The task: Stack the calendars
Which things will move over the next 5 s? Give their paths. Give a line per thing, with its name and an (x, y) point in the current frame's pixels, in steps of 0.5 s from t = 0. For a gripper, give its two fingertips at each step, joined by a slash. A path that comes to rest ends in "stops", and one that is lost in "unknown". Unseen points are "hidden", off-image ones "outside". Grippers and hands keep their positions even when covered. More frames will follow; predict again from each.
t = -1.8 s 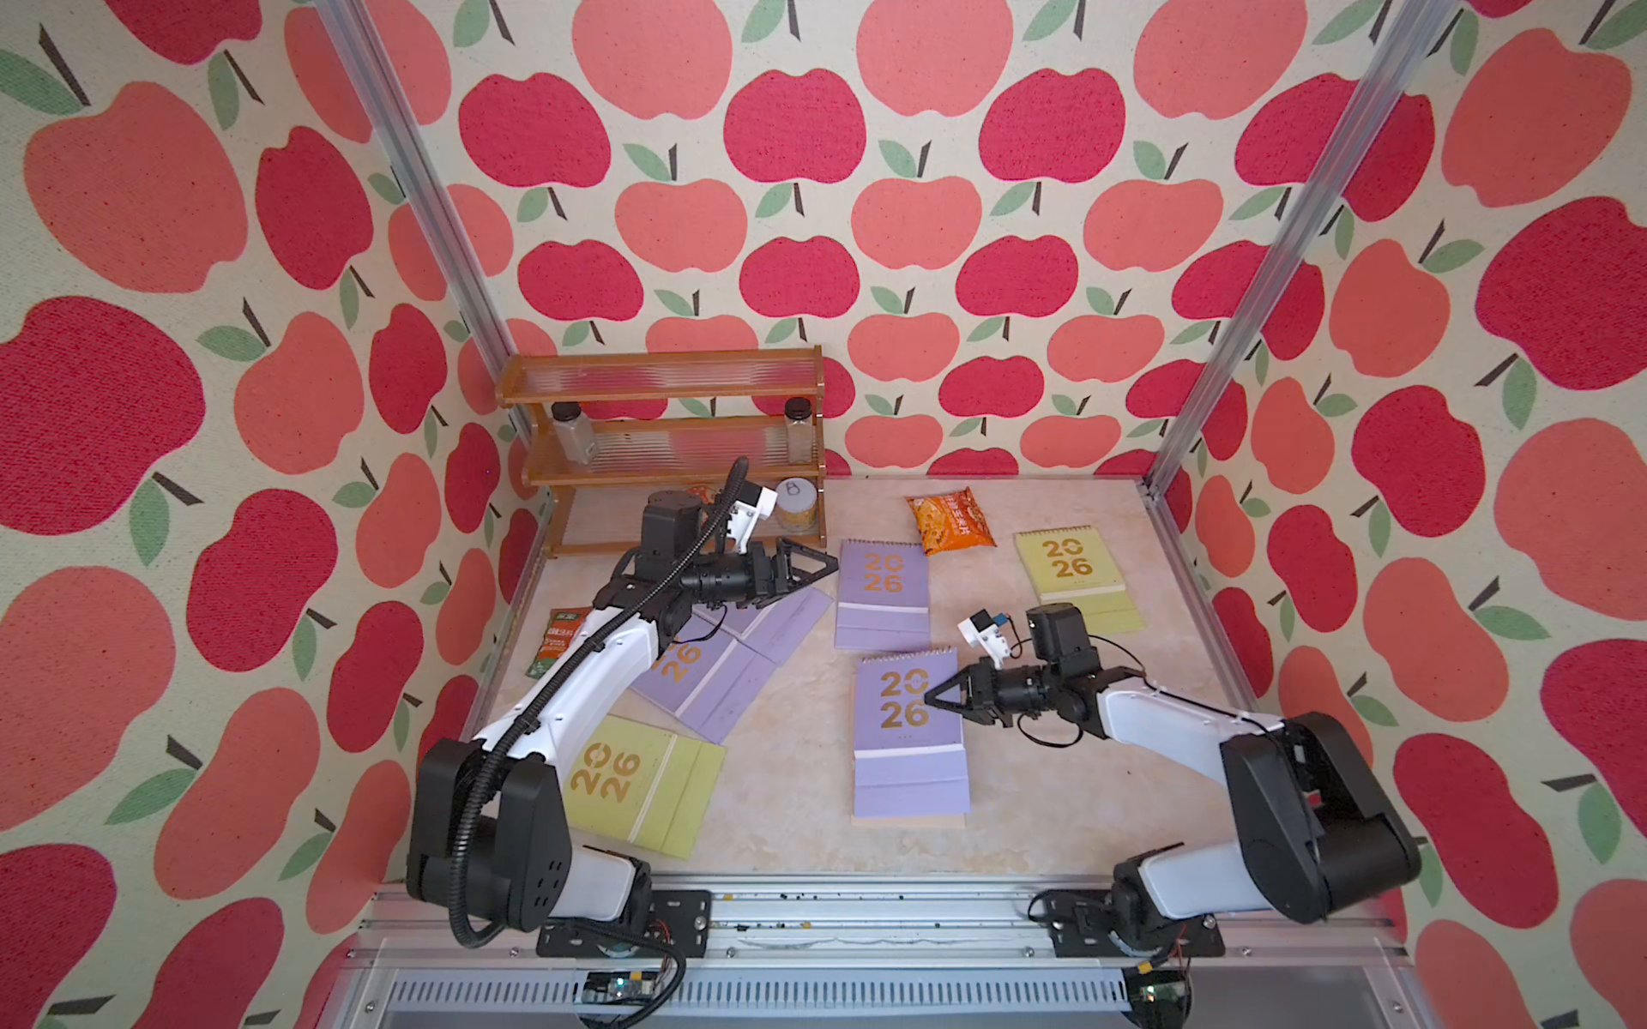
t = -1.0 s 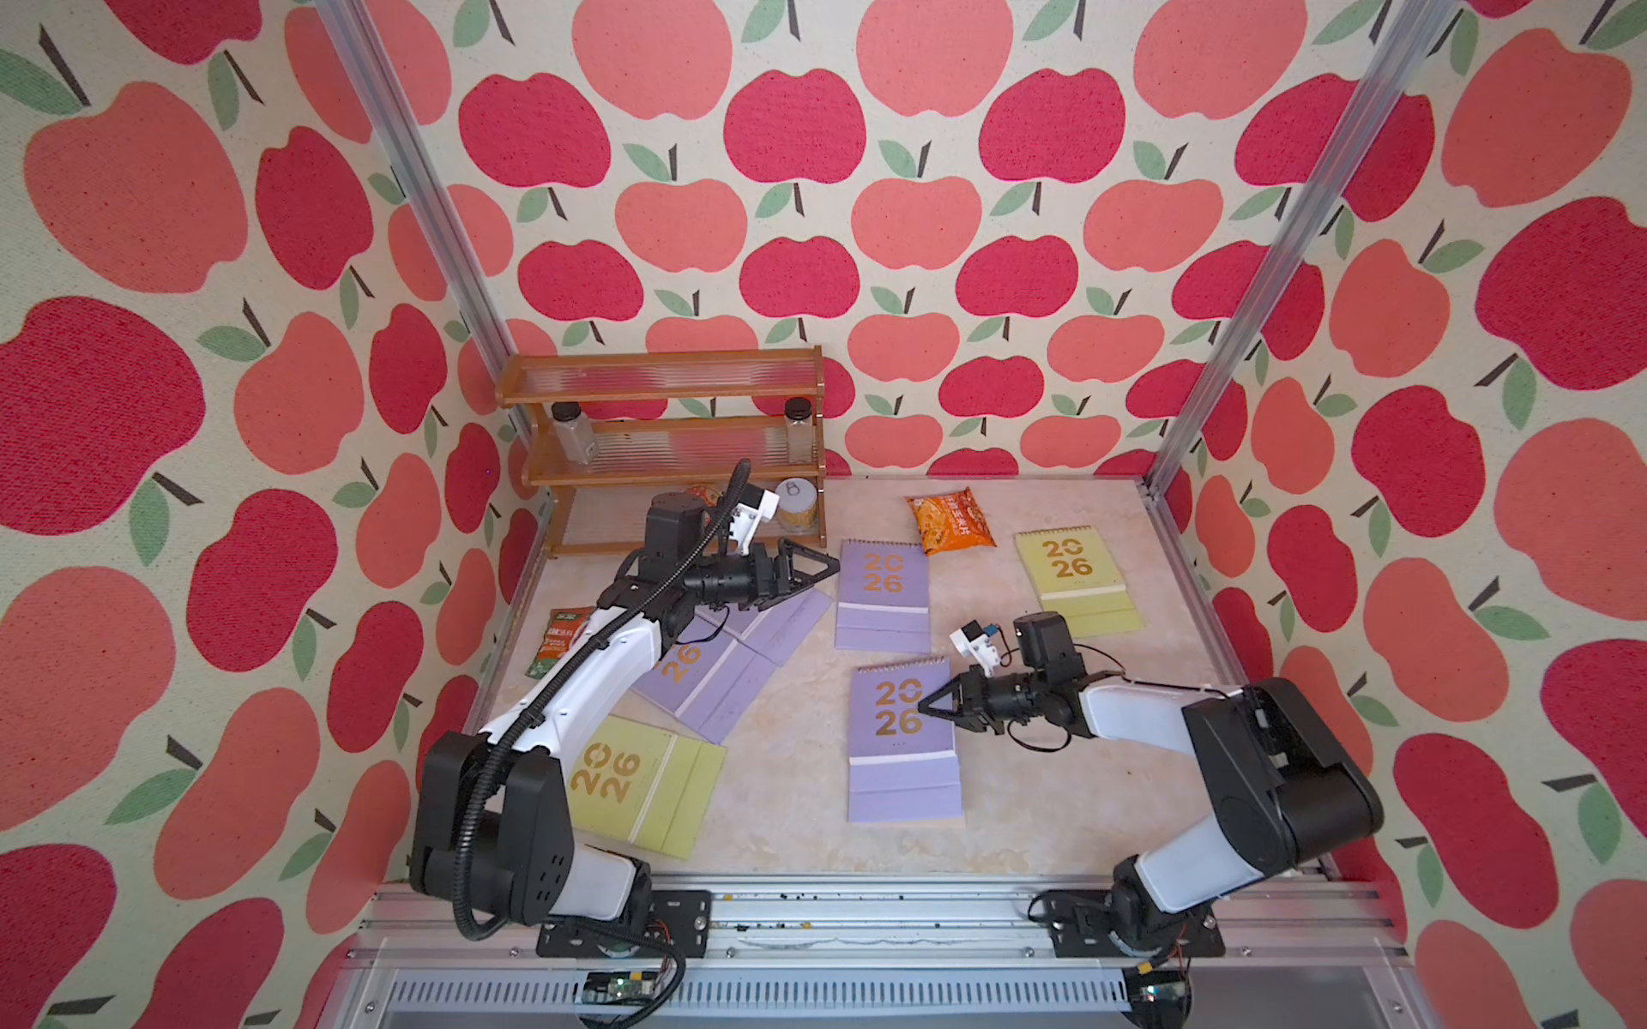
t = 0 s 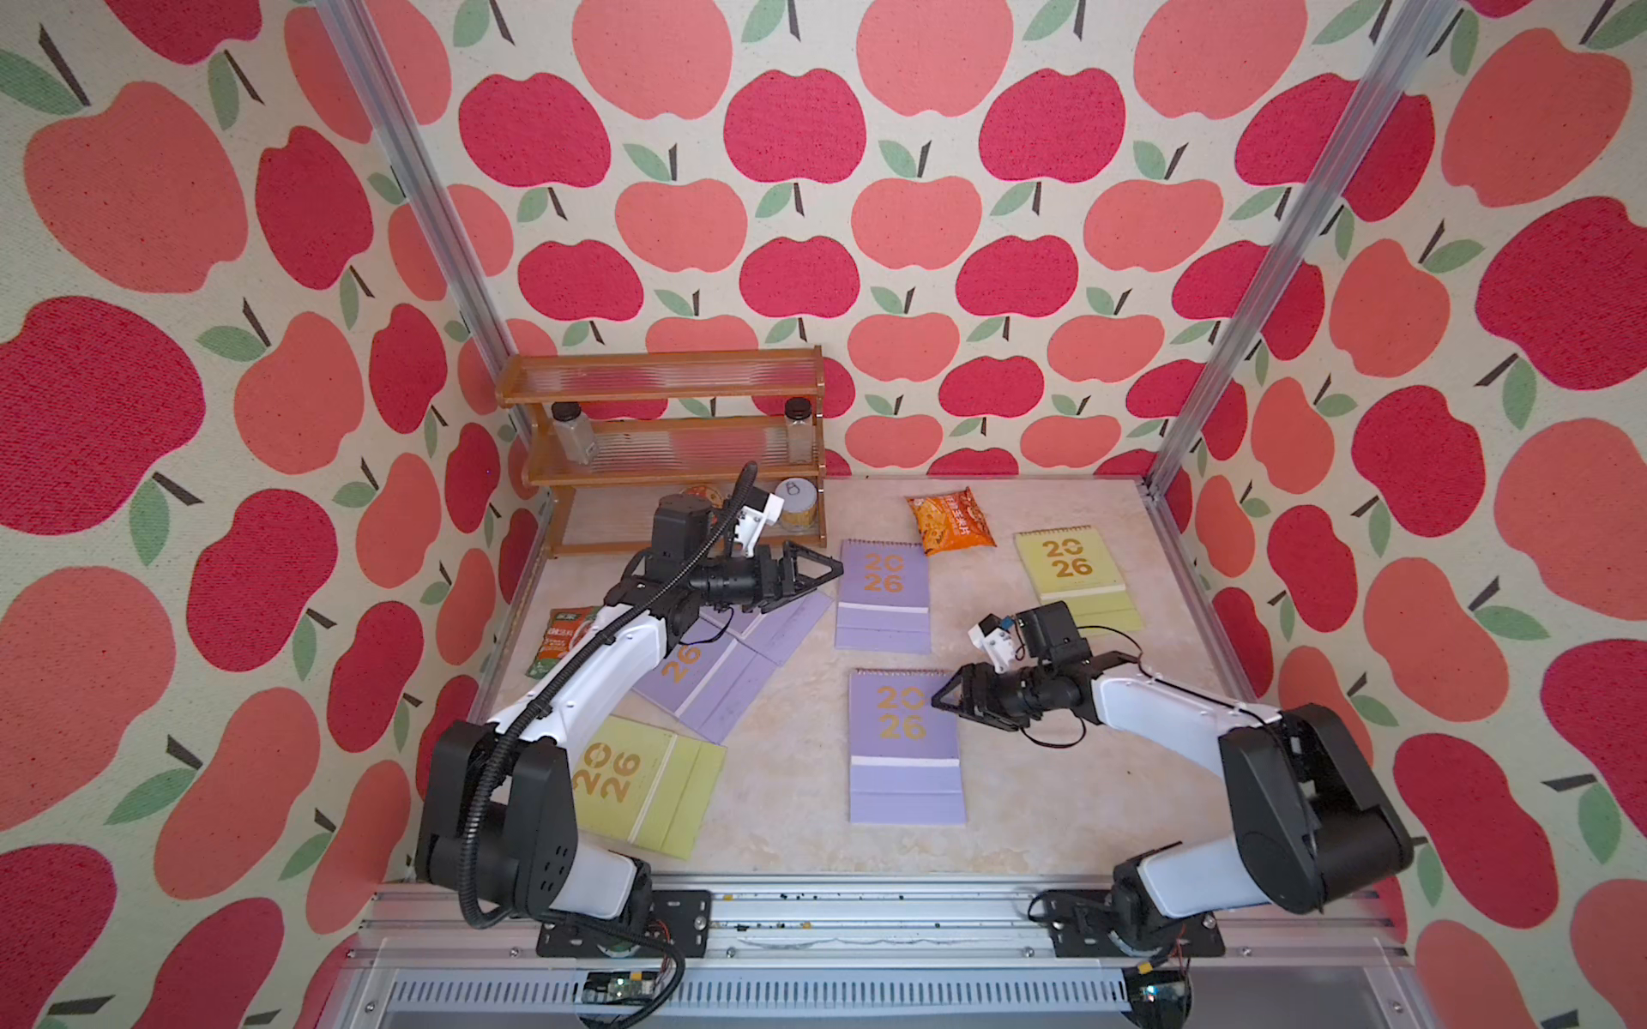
robot's left gripper: (816, 584)/(839, 570) (812, 591)/(850, 574) (801, 591)/(846, 577) (807, 595)/(851, 581) (823, 591)/(865, 577) (829, 590)/(870, 575) (833, 597)/(870, 580) (846, 589)/(880, 572) (842, 609)/(875, 592) (842, 614)/(875, 596) (803, 556)/(834, 536)
robot's right gripper: (934, 702)/(960, 713) (946, 612)/(980, 617) (937, 582)/(968, 593) (922, 582)/(950, 594) (893, 583)/(920, 594) (893, 577)/(914, 592) (893, 577)/(914, 592) (891, 580)/(911, 594) (899, 588)/(914, 600) (910, 599)/(913, 602) (929, 578)/(932, 581)

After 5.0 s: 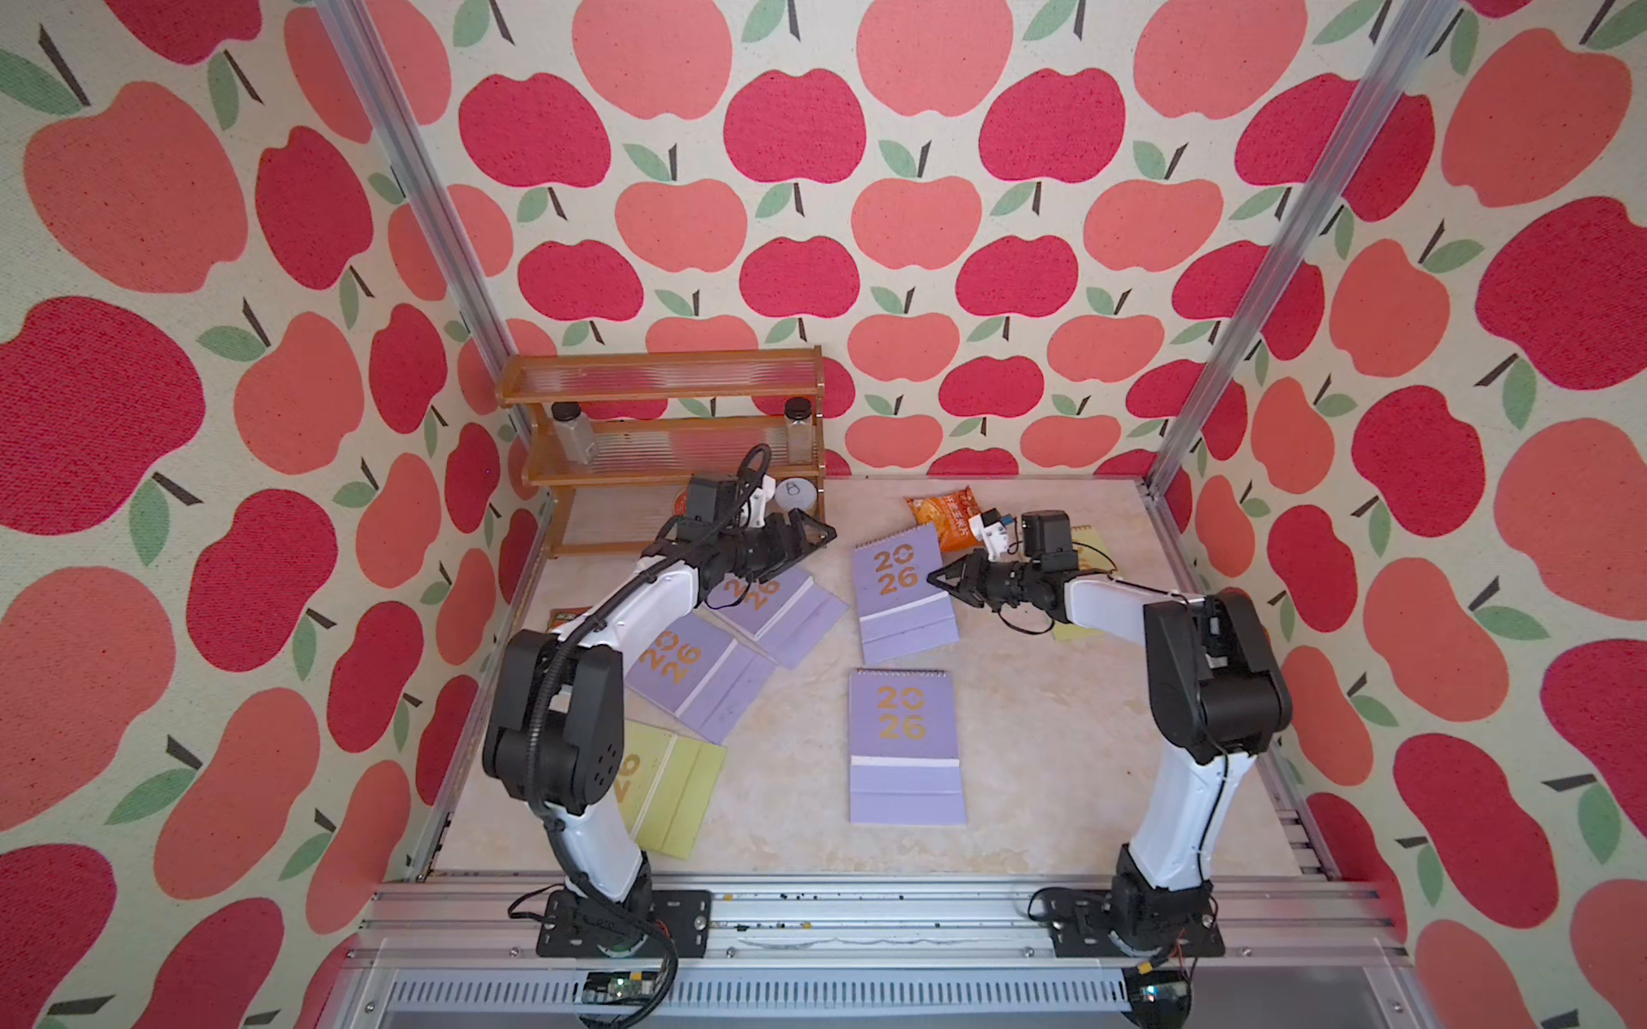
purple 2026 calendar: (901, 592) (914, 553) (903, 568) (890, 587) (890, 594) (880, 610) (882, 617) (881, 623) (900, 654) (910, 706) (905, 736)
robot's left gripper: (803, 556)/(834, 536) (779, 568)/(800, 546) (817, 563)/(836, 540) (832, 566)/(847, 544) (840, 552)/(841, 549) (843, 553)/(845, 551) (843, 555)/(845, 554) (846, 559)/(848, 558) (818, 572)/(843, 558) stops
robot's right gripper: (929, 578)/(932, 581) (945, 538)/(948, 540) (940, 551)/(942, 555) (924, 569)/(925, 572) (923, 580)/(924, 583) (937, 579)/(951, 587) (937, 599)/(939, 598) (917, 597)/(916, 597) (932, 625)/(933, 627) (941, 680)/(943, 683) (928, 701)/(930, 704)

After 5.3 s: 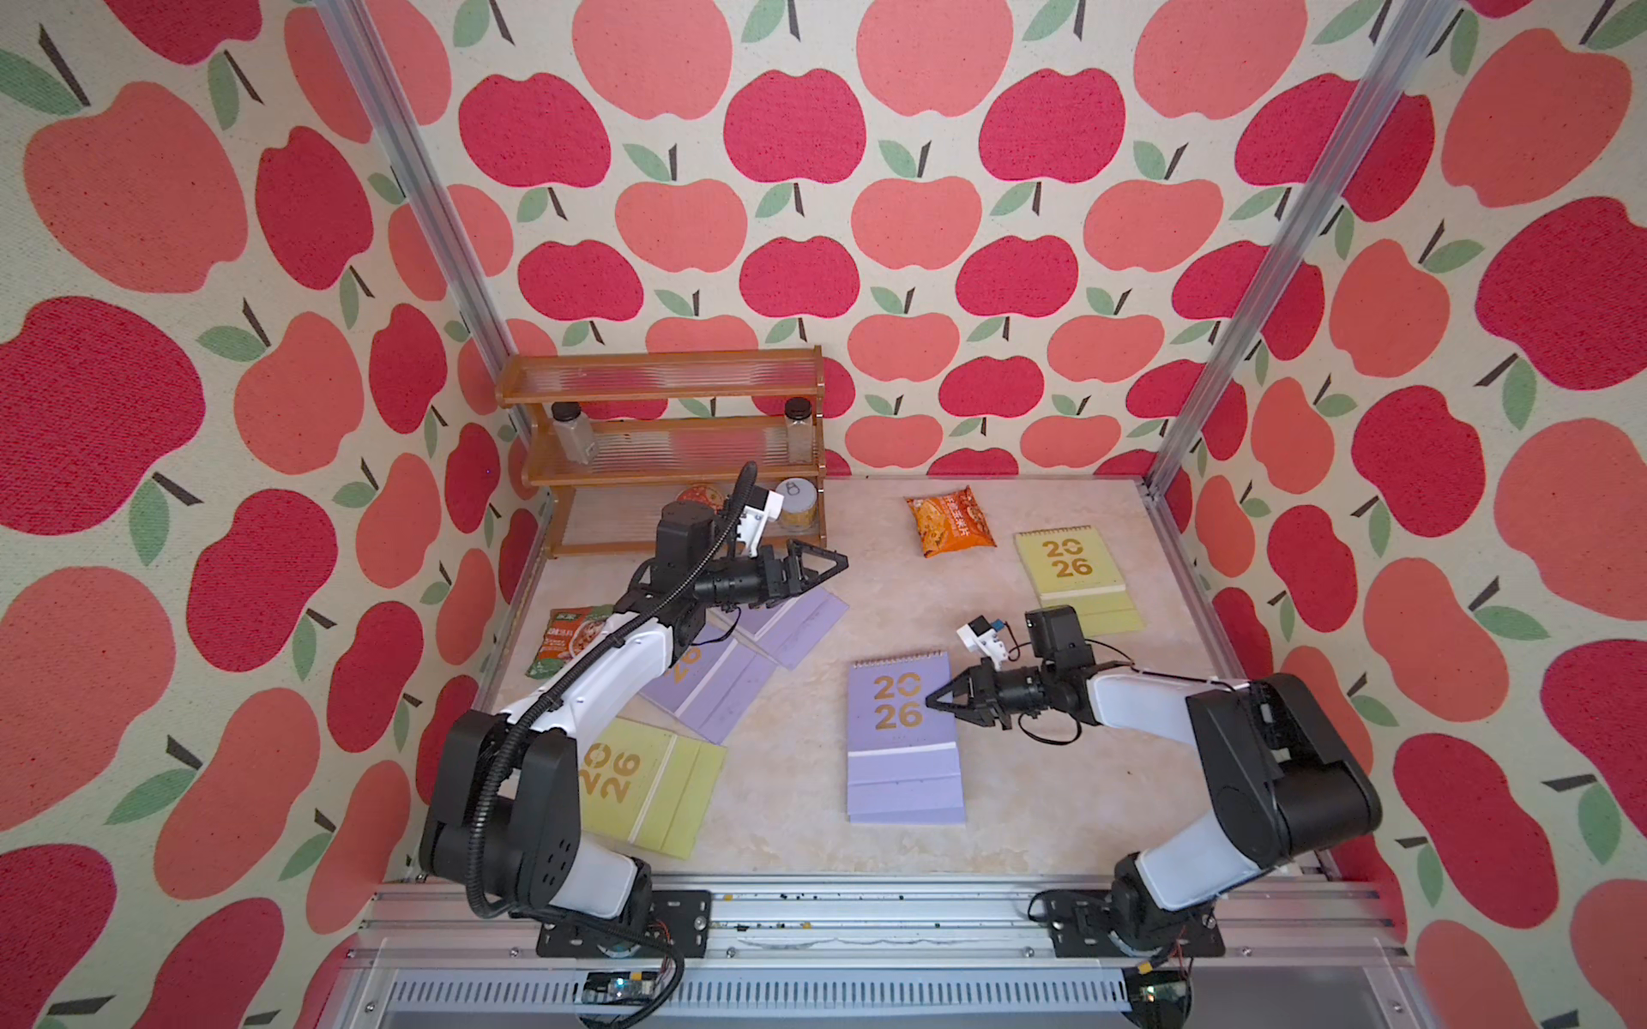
yellow-green 2026 calendar: (1078, 579) (1078, 579) (1078, 579) (1078, 579) (1078, 579) (1078, 579) (1068, 579) (1046, 579) (1040, 583) stops
robot's left gripper: (818, 576)/(844, 563) (820, 580)/(846, 566) (823, 577)/(856, 560) (956, 571)/(1001, 560) (990, 578)/(1031, 561) stops
robot's right gripper: (928, 702)/(931, 706) (927, 703)/(940, 716) (959, 683)/(992, 694) (1073, 544)/(1116, 562) (1078, 564)/(1121, 582) (1081, 549)/(1124, 564) (1071, 556)/(1111, 571) (1050, 563)/(1087, 579) (1052, 563)/(1080, 585) (1059, 583)/(1078, 607) (1056, 603)/(1070, 624)

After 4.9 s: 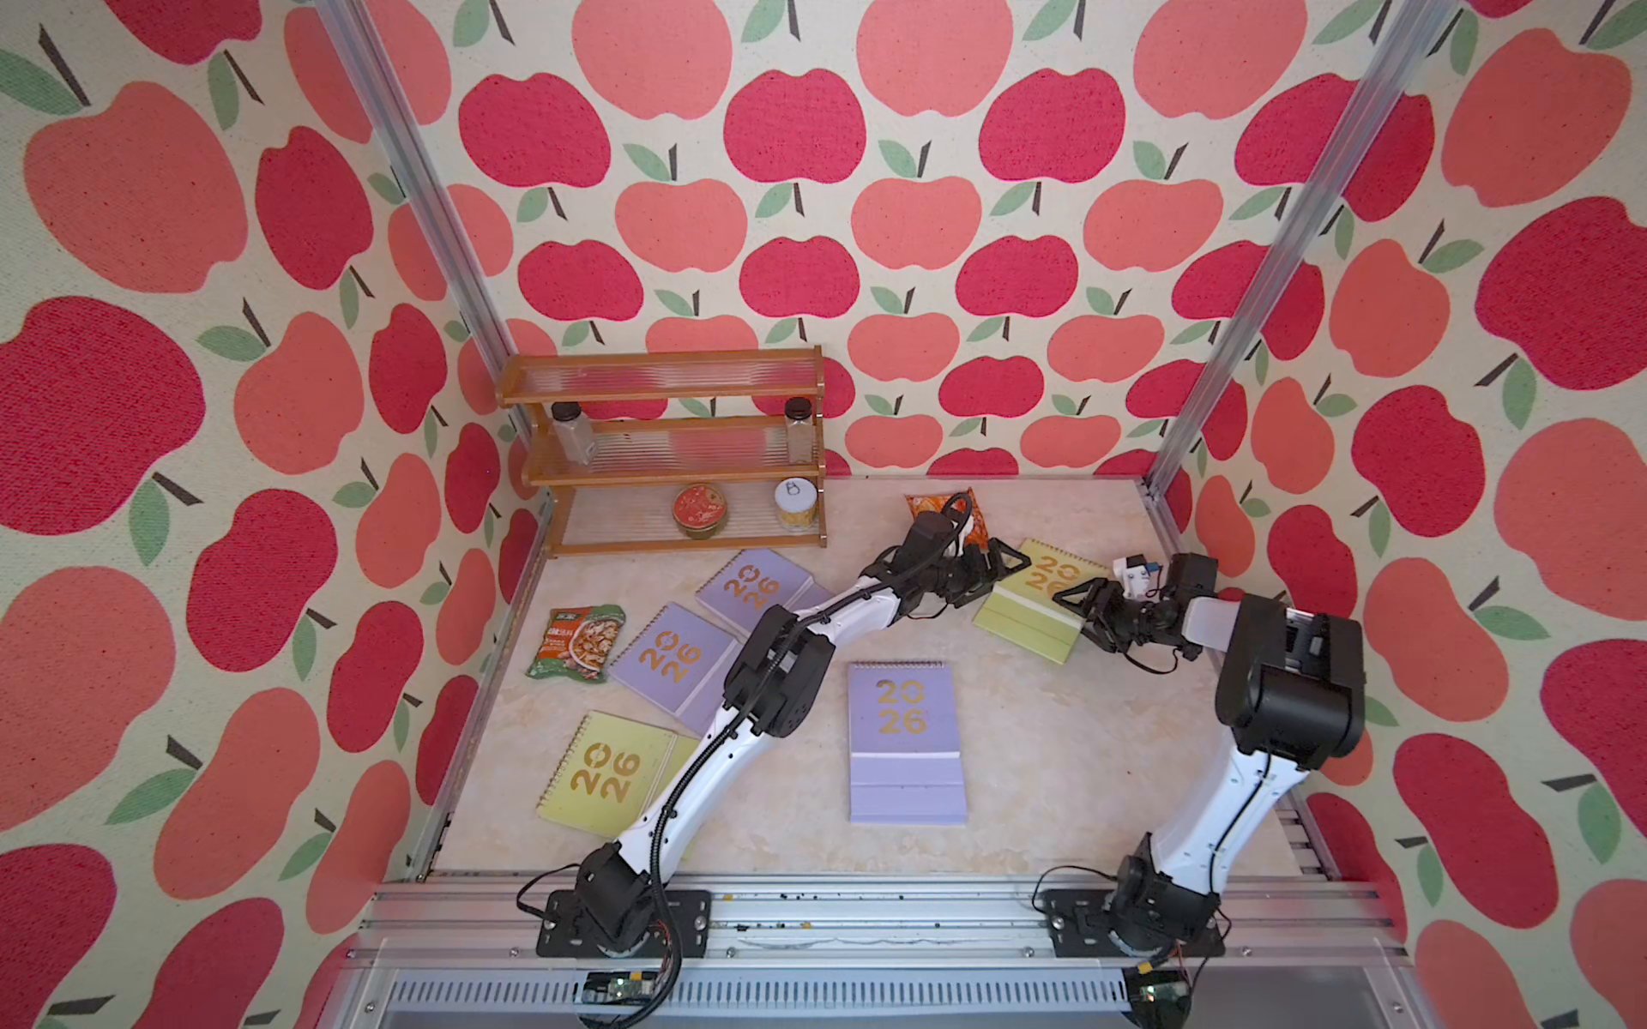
yellow-green 2026 calendar: (1042, 599) (1017, 567) (993, 535) (959, 513) (898, 533) (868, 557) (869, 574) (877, 587) (887, 597) (894, 630) (905, 691)
robot's left gripper: (996, 587)/(1030, 564) (995, 595)/(1029, 572) (936, 513)/(973, 496) (847, 554)/(883, 545) (823, 533)/(849, 522) (823, 518)/(828, 511) (829, 530)/(830, 528) (845, 542)/(846, 541) (855, 547)/(856, 546) (841, 549)/(853, 538) (821, 551)/(835, 539)
robot's right gripper: (1055, 597)/(1070, 621) (1074, 598)/(1077, 602) (1101, 560)/(1105, 563) (991, 516)/(991, 519) (937, 536)/(937, 537) (908, 552)/(908, 554) (928, 554)/(926, 556) (940, 581)/(940, 578) (922, 582)/(921, 581) (923, 606)/(924, 607) (932, 687)/(934, 689)

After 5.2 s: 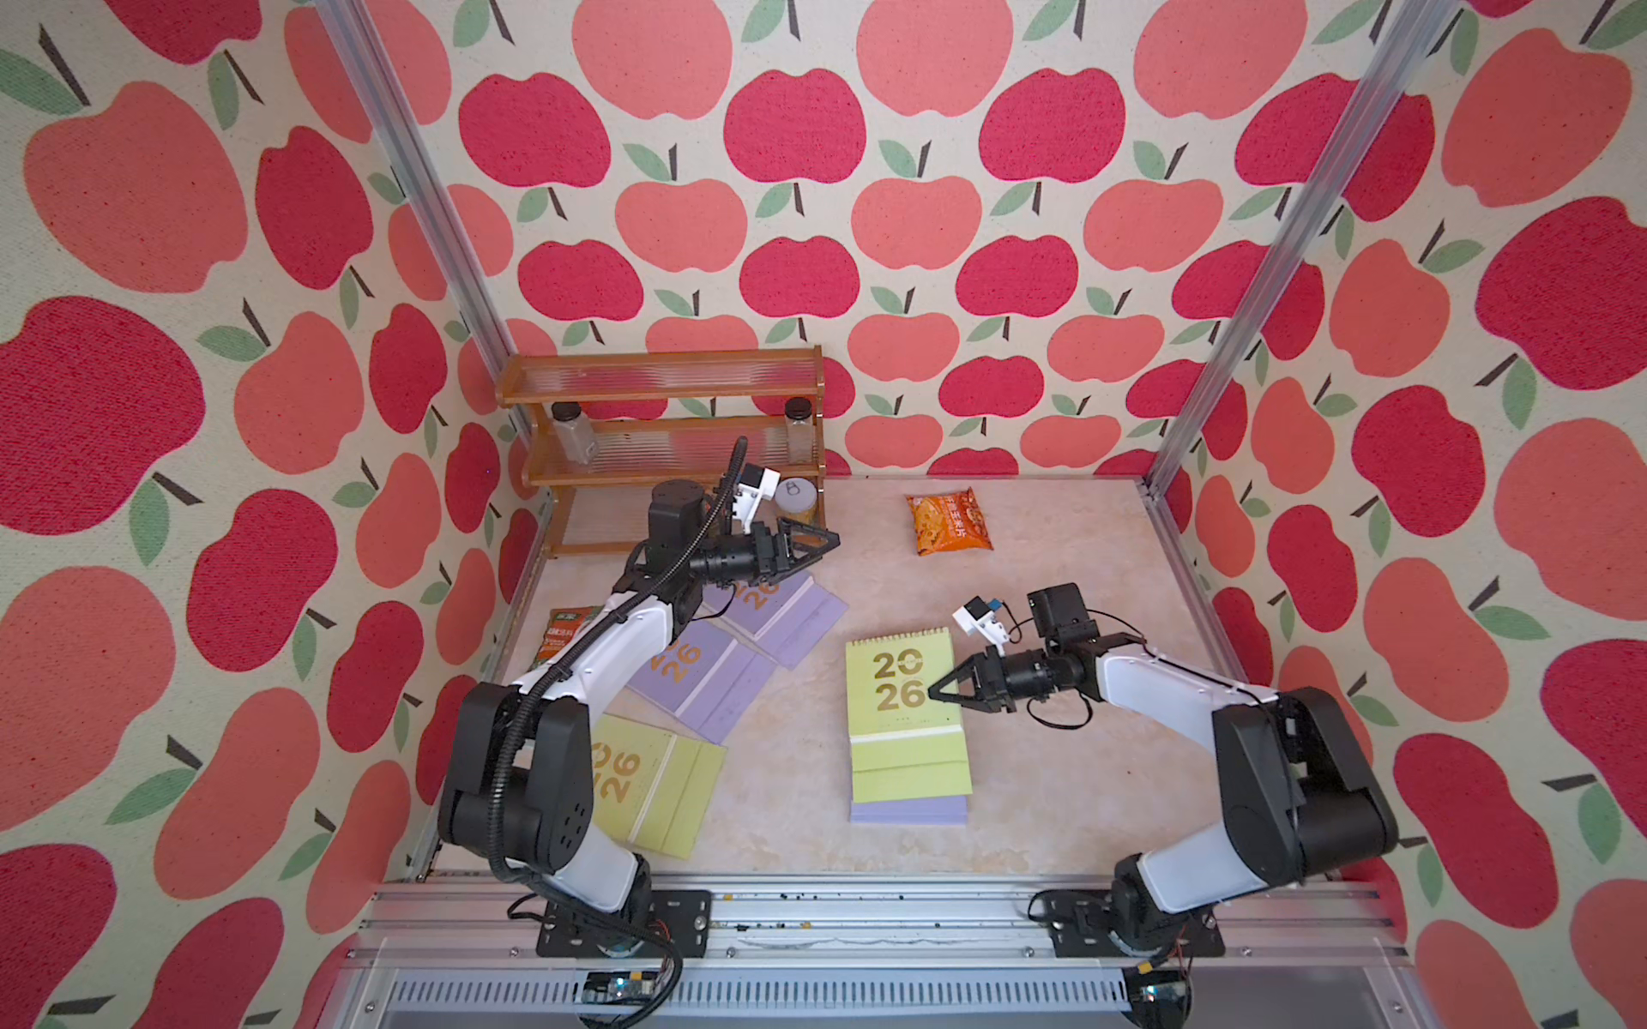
robot's left gripper: (821, 553)/(835, 541) (823, 556)/(838, 544) (825, 560)/(840, 547) (824, 564)/(840, 550) (759, 592)/(796, 572) (639, 664)/(690, 618) (682, 662)/(722, 615) (722, 647)/(759, 603) (737, 628)/(772, 585) stops
robot's right gripper: (931, 694)/(932, 696) (929, 704)/(931, 707) (928, 706)/(935, 712) (933, 698)/(951, 708) (945, 661)/(979, 663) (817, 623)/(850, 613) (795, 583)/(826, 578) (813, 572)/(843, 570) (810, 574)/(839, 571) (808, 583)/(835, 580) (807, 590)/(831, 587)

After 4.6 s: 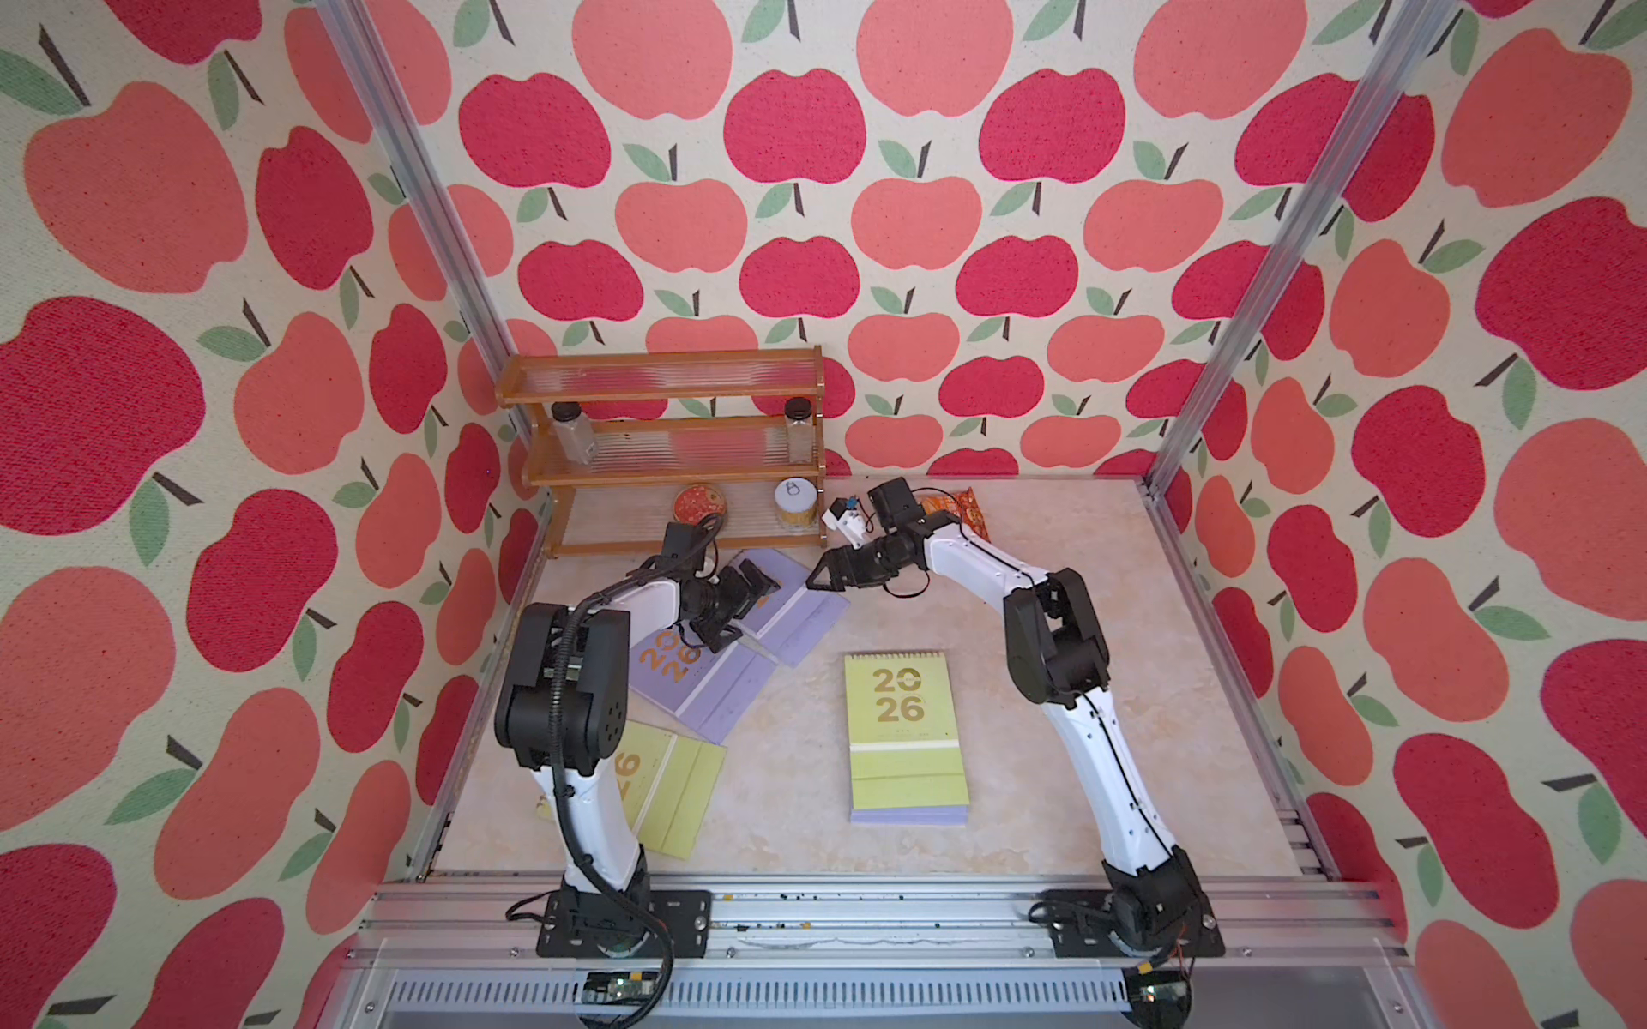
purple 2026 calendar: (772, 605) (774, 607) (772, 610) (770, 610) (767, 610) (766, 608) (763, 600) (755, 592) (749, 577) (759, 564) (785, 560)
robot's left gripper: (741, 631)/(776, 589) (744, 629)/(778, 587) (740, 640)/(776, 596) (738, 643)/(775, 600) (746, 649)/(782, 605) (748, 648)/(765, 626) (757, 620)/(759, 617) (746, 621)/(748, 618) (731, 599)/(734, 597) (748, 589)/(750, 587) (772, 588)/(774, 587)
robot's right gripper: (808, 584)/(834, 581) (807, 591)/(831, 589) (811, 601)/(827, 602) (817, 603)/(824, 605) (813, 609)/(816, 610) (817, 618)/(819, 620) (816, 618)/(824, 623) (831, 602)/(843, 612) (842, 541)/(844, 559) (825, 534)/(823, 551) (816, 534)/(813, 549)

